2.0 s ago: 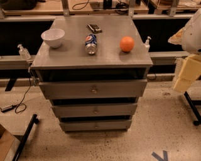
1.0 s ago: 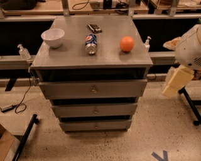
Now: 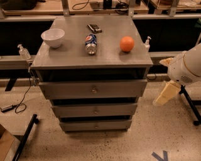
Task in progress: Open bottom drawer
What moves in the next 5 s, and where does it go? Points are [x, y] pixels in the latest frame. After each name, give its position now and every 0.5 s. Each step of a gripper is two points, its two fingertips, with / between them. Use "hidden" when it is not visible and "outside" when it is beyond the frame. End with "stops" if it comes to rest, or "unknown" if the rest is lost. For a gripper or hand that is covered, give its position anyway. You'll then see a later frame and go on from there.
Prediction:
robot gripper with yellow fingers: [160, 62]/[155, 104] [156, 64]/[154, 107] [150, 72]/[149, 113] [145, 80]/[144, 119] [143, 86]/[141, 123] [142, 91]/[139, 126] [143, 92]/[139, 128] [140, 95]/[135, 130] [137, 97]/[133, 131] [135, 99]/[132, 132] [133, 101]/[131, 132]

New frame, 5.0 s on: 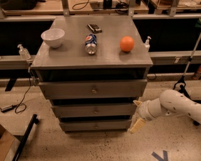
robot gripper with yellow fingers: [133, 101]/[131, 132] [133, 102]/[131, 133] [131, 105]/[129, 135] [129, 108]/[126, 138] [127, 111]/[125, 139] [127, 112]/[125, 140] [126, 114]/[123, 142] [123, 116]/[121, 142] [123, 117]/[120, 141] [123, 117]/[120, 141] [125, 119]/[120, 143]

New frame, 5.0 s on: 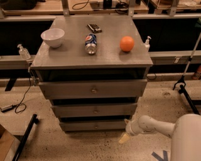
robot gripper with yellow fingers: [125, 119]/[120, 143] [127, 119]/[120, 141] [125, 118]/[118, 139] [122, 117]/[115, 137] [118, 116]/[111, 136] [115, 116]/[110, 133] [112, 116]/[108, 131] [111, 120]/[109, 128] [111, 121]/[110, 128] stops

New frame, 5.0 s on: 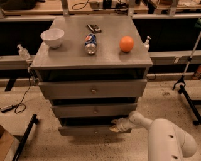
robot gripper with yellow fingers: [111, 121]/[110, 128] [111, 121]/[110, 128] [111, 121]/[108, 132] [111, 122]/[108, 135] [111, 123]/[109, 131] [111, 125]/[110, 132] [111, 125]/[110, 132] [111, 125]/[109, 132] [111, 125]/[108, 136] [112, 125]/[107, 141] [113, 124]/[108, 143]

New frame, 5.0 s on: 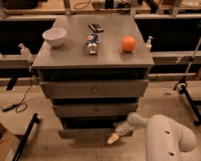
grey drawer with round knob: [95, 129] [96, 130] [95, 131] [95, 131] [95, 131] [95, 131] [95, 131] [96, 132] [96, 133] stops
robot gripper with yellow fingers: [113, 124]/[108, 143] [112, 127]/[109, 139] [111, 130]/[110, 137] [111, 130]/[110, 137] [111, 130]/[109, 137] [111, 130]/[109, 139] [112, 130]/[108, 145] [112, 131]/[109, 144] [112, 133]/[110, 143] stops

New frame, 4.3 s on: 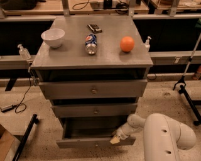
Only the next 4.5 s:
grey drawer with round knob: [96, 133] [96, 134] [96, 134] [96, 134] [96, 134] [96, 135] [96, 137] stops
robot gripper with yellow fingers: [112, 134]/[111, 142] [112, 134]/[110, 143] [112, 135]/[110, 143] [113, 135]/[111, 146] [115, 136]/[111, 154] [115, 138]/[112, 153] [115, 141]/[113, 152] [115, 142]/[114, 151] stops

